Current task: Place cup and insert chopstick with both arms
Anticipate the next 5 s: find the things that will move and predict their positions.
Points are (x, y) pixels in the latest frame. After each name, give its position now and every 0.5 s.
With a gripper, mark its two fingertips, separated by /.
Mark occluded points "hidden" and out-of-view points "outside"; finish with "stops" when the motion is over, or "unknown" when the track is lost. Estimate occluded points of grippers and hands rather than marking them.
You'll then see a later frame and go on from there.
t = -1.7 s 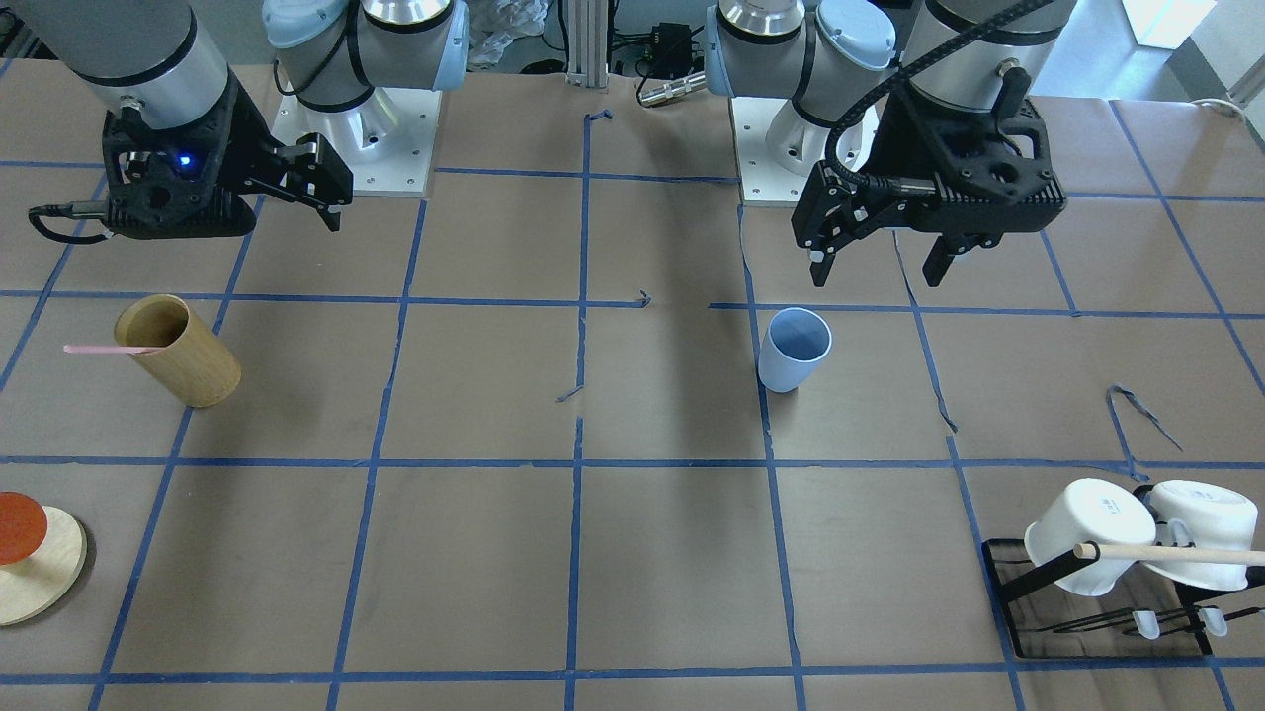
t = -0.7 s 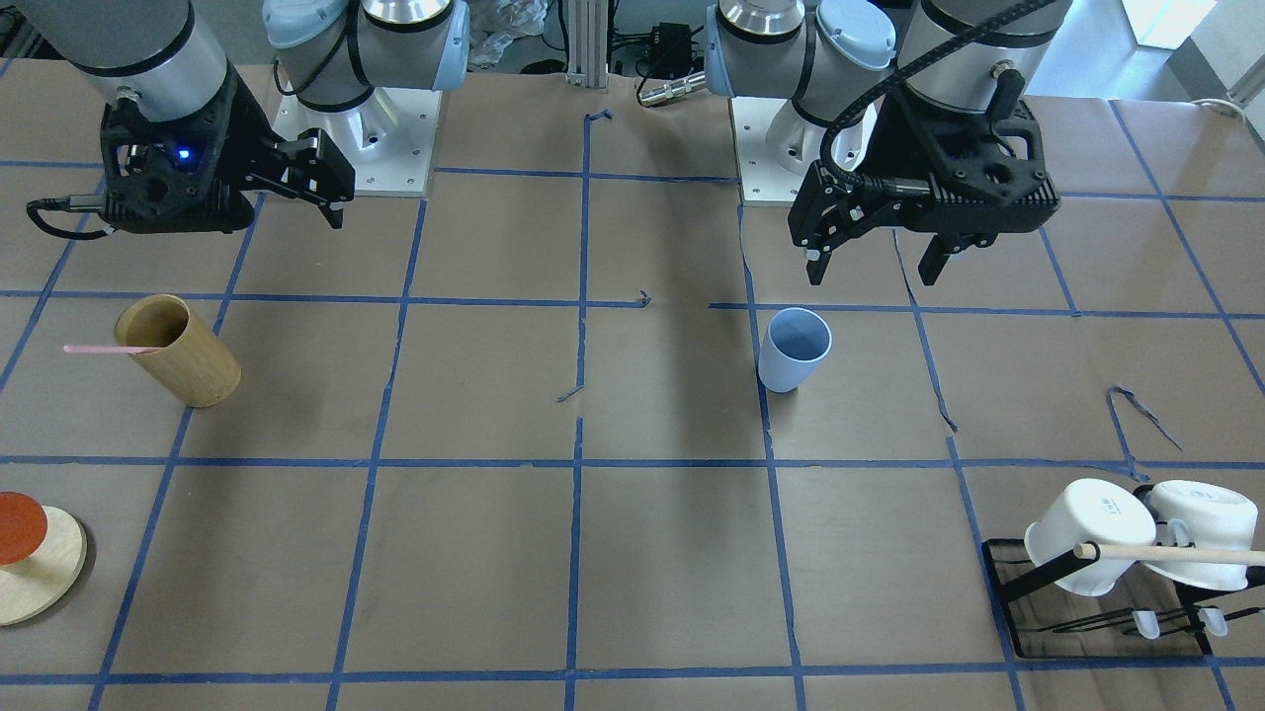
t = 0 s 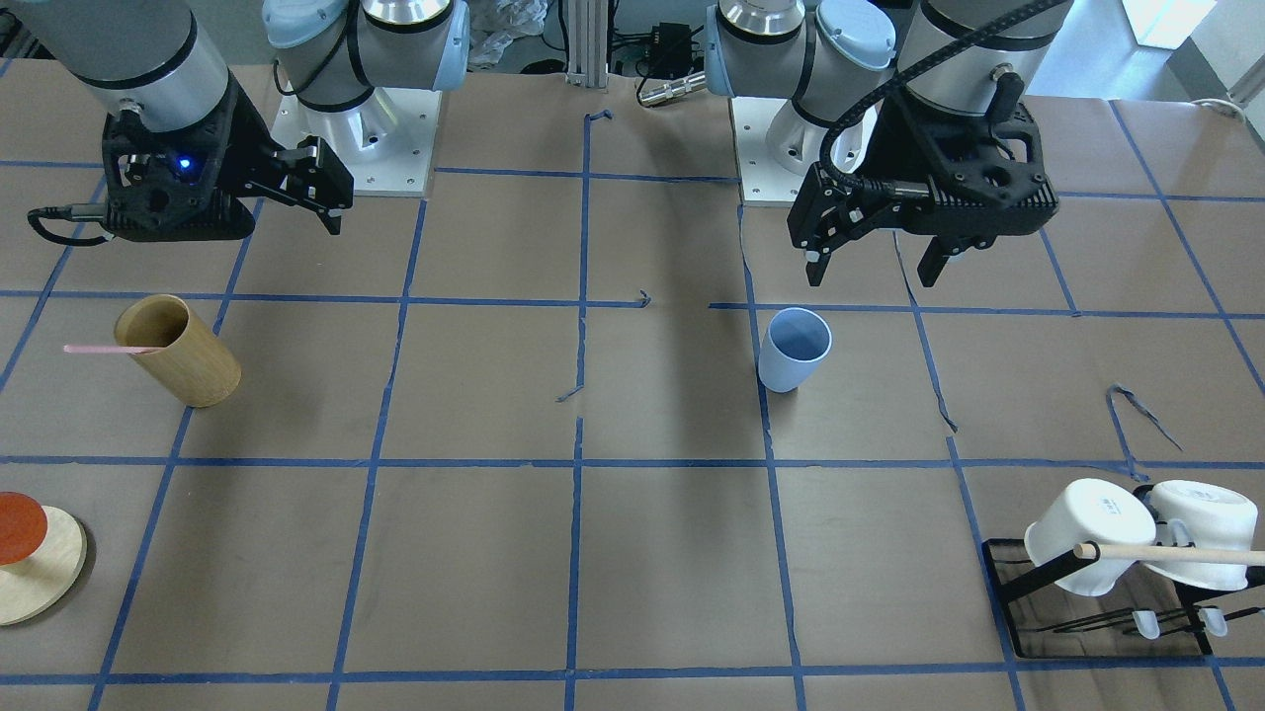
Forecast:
light blue cup: (795, 350) (795, 350) (795, 350) (795, 350) (795, 350) (795, 350) (795, 350) (795, 350) (767, 355) (737, 362) (706, 367)
robot's left gripper: (919, 279)/(817, 280) (918, 274)/(816, 276) (916, 278)/(814, 279) (915, 274)/(816, 273) (903, 281)/(811, 278) (911, 320)/(834, 322) (881, 339)/(813, 342) (859, 328)/(796, 329) (828, 342)/(812, 343) (791, 358)/(787, 359) (659, 351)/(655, 351)
robot's right gripper: (336, 227)/(237, 230) (322, 240)/(222, 241) (233, 262)/(121, 250) (113, 293)/(13, 268) (111, 335)/(22, 310) (132, 368)/(50, 346) (122, 374)/(67, 359) (122, 371)/(64, 354) (116, 369)/(93, 362) (98, 361)/(90, 359) (46, 328)/(37, 325)

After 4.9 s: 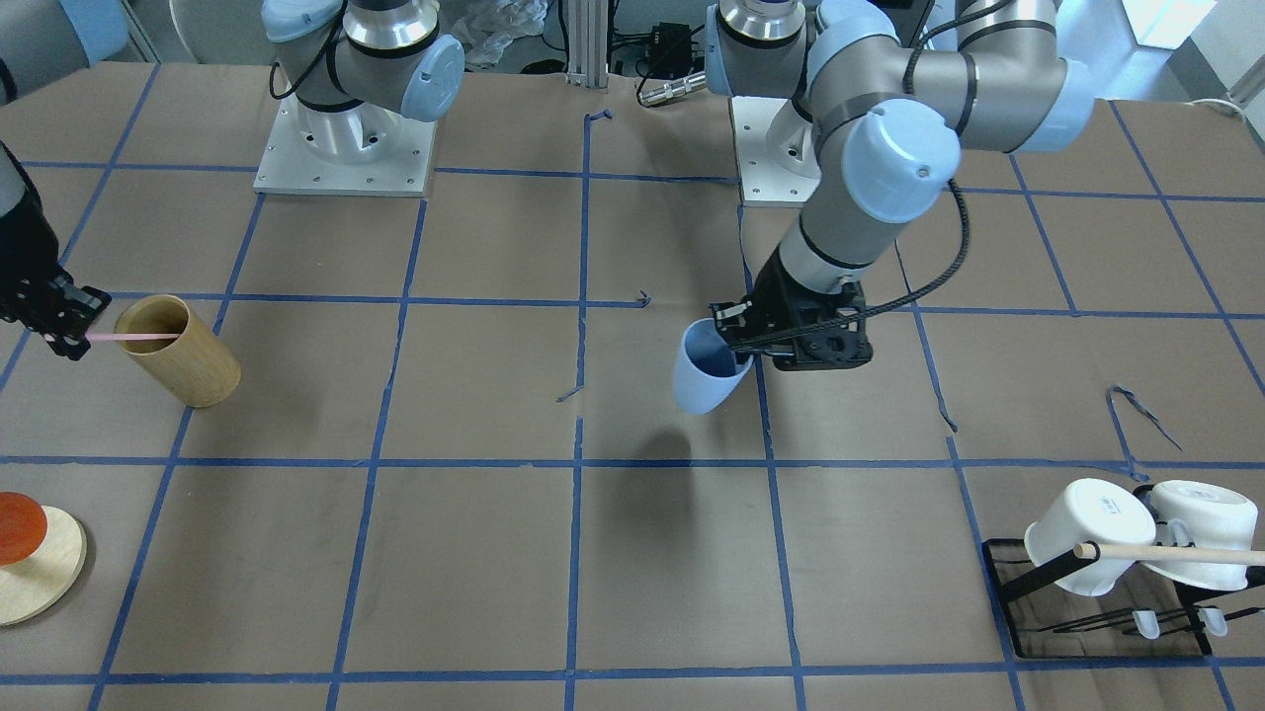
light blue cup: (710, 367) (670, 361) (631, 355) (591, 348) stops
pink chopstick: (150, 336) (153, 322) (157, 309) (160, 296) (213, 296) (301, 299) (399, 302) (485, 305) (527, 310) (569, 314) (584, 328)
robot's left gripper: (672, 353)/(668, 353) (595, 340)/(591, 340) (615, 336)/(611, 336) (620, 334)/(614, 333) (648, 335)/(596, 331) (691, 324)/(610, 316) (823, 301)/(734, 292) (871, 271)/(774, 265) (879, 256)/(779, 249) (874, 245)/(775, 238) (874, 233)/(776, 226)
robot's right gripper: (52, 332)/(43, 330) outside (10, 293)/(0, 291) (77, 308)/(68, 307) (140, 311)/(131, 309) (236, 314)/(226, 313) (368, 305)/(359, 303) (515, 307)/(506, 305) (560, 302)/(551, 299) stops

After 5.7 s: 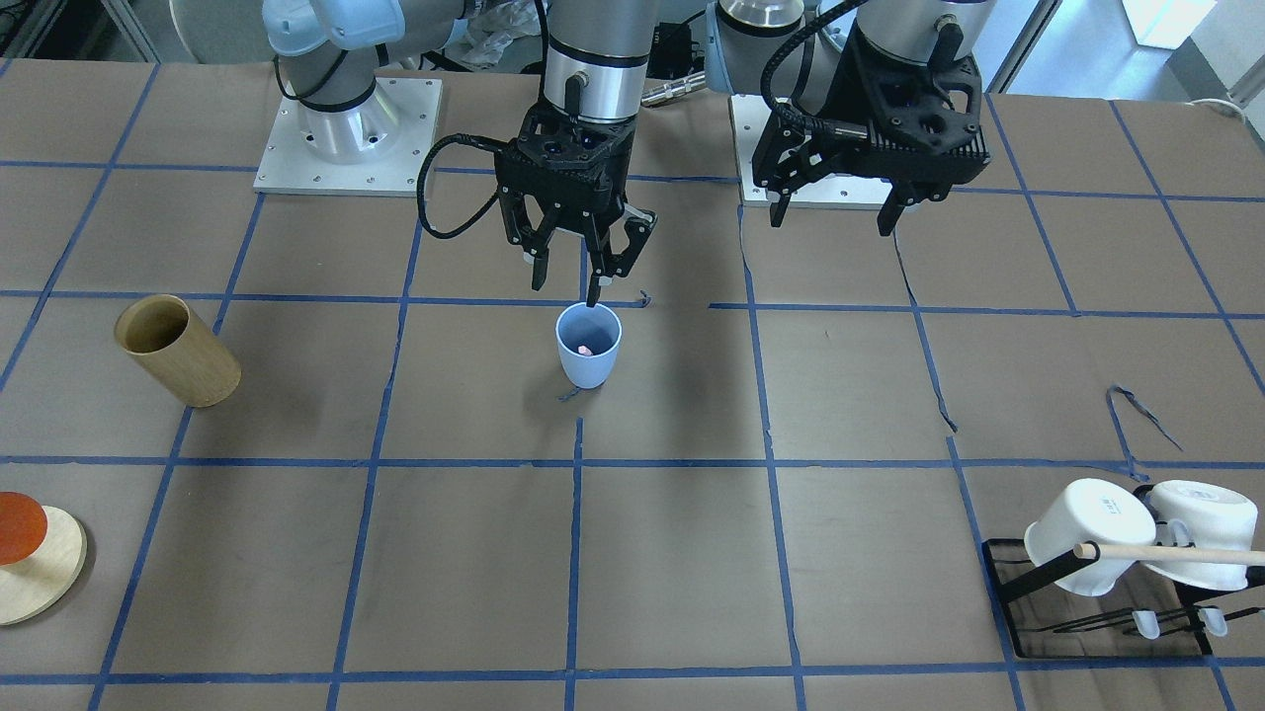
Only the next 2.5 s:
robot's left gripper: (878, 228)/(780, 222) (890, 230)/(791, 225) (896, 234)/(797, 229) (915, 239)/(816, 238) stops
robot's right gripper: (584, 301)/(543, 288) (570, 304)/(480, 278) (427, 319)/(329, 296) (320, 288)/(221, 272) (308, 249)/(211, 239) (327, 237)/(232, 230)

